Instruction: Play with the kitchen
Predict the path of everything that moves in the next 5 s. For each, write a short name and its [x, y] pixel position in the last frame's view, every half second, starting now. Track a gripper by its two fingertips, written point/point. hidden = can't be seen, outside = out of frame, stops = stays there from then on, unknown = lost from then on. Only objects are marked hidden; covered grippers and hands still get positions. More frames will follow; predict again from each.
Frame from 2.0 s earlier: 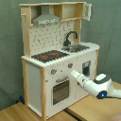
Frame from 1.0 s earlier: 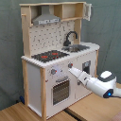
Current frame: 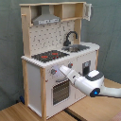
gripper: [60, 68]/[65, 74] [59, 69]/[63, 76] [57, 69]/[60, 77] [53, 68]/[55, 76] [51, 69]/[54, 76] [52, 72]/[52, 72] stops

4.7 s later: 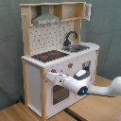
gripper: [53, 72]/[53, 72] [53, 72]/[53, 72] [53, 72]/[53, 72] [50, 74]/[55, 72] [48, 76]/[56, 72] [50, 75]/[54, 73] [52, 74]/[52, 74] [49, 74]/[57, 70] [54, 71]/[62, 68] [59, 70]/[67, 67] [63, 65]/[71, 64]

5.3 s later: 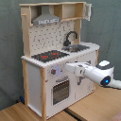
gripper: [67, 63]/[75, 62] [73, 56]/[81, 57] [80, 50]/[87, 52] [86, 44]/[93, 47] [93, 37]/[99, 43] [100, 30]/[105, 37] [106, 23]/[110, 32] [111, 18]/[114, 28] [116, 14]/[117, 26] [118, 11]/[118, 23] [118, 9]/[117, 21]

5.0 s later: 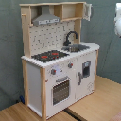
white toy microwave door: [88, 12] [88, 12] [88, 12] [88, 12] [88, 12] [88, 12] [88, 12] [87, 12] [85, 12] [80, 12] [77, 12]
gripper: [118, 9]/[117, 21] [117, 7]/[114, 19] [115, 5]/[112, 17] [114, 4]/[111, 16] [112, 4]/[110, 16] [108, 11]/[108, 11] [103, 13]/[103, 13] [95, 13]/[95, 13] [88, 13]/[88, 13] [82, 13]/[82, 13] [77, 13]/[77, 13]

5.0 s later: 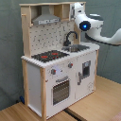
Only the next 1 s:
white toy microwave door: [77, 12] [75, 12] [74, 11]
gripper: [77, 13]/[77, 13] [75, 11]/[75, 11] [71, 11]/[71, 11]

